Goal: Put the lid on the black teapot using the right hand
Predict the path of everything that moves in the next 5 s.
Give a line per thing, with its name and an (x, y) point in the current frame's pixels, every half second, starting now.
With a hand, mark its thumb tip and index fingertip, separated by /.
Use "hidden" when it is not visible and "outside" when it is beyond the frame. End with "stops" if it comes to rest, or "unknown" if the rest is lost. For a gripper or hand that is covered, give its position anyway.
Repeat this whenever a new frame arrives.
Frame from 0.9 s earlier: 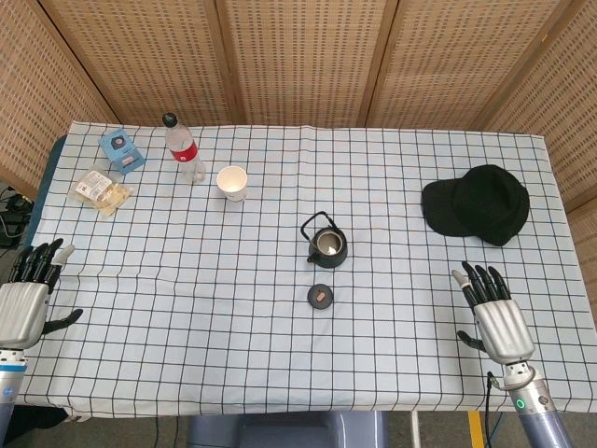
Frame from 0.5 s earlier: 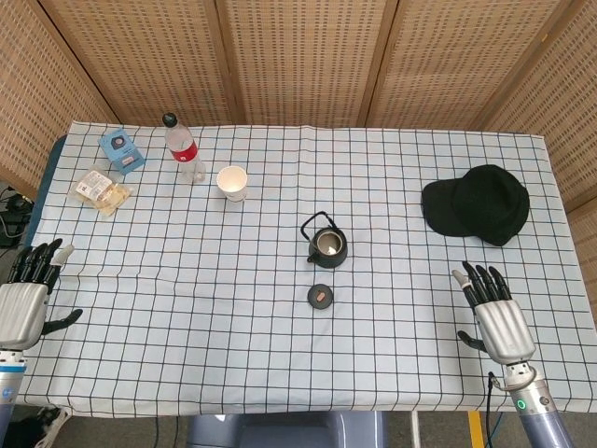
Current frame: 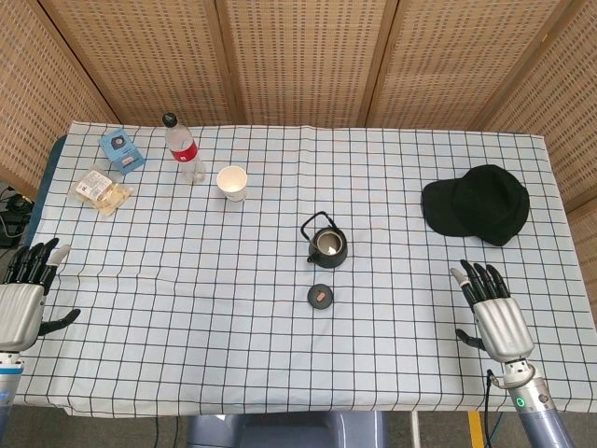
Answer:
round black teapot lid: (320, 296) (320, 296) (320, 296) (320, 296) (320, 296) (320, 296) (320, 293) (320, 276) (323, 254) (329, 237) (327, 241)
right robot hand: (457, 331)/(451, 270) (422, 308)/(409, 255) (362, 312)/(348, 269) (327, 312)/(313, 279) (325, 309)/(315, 284) (324, 305)/(316, 287) (323, 299)/(317, 286) (323, 283)/(316, 267) (325, 262)/(318, 245) (331, 244)/(324, 229) (330, 246)/(324, 231)

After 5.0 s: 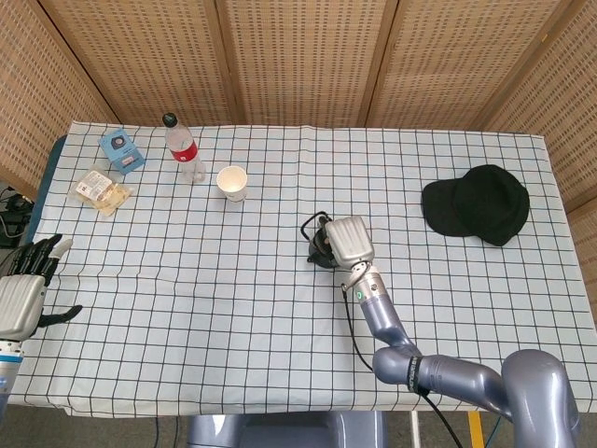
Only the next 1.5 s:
right robot hand: (330, 246)/(324, 231) (331, 248)/(325, 233) (333, 254)/(322, 221) (344, 256)/(327, 206)

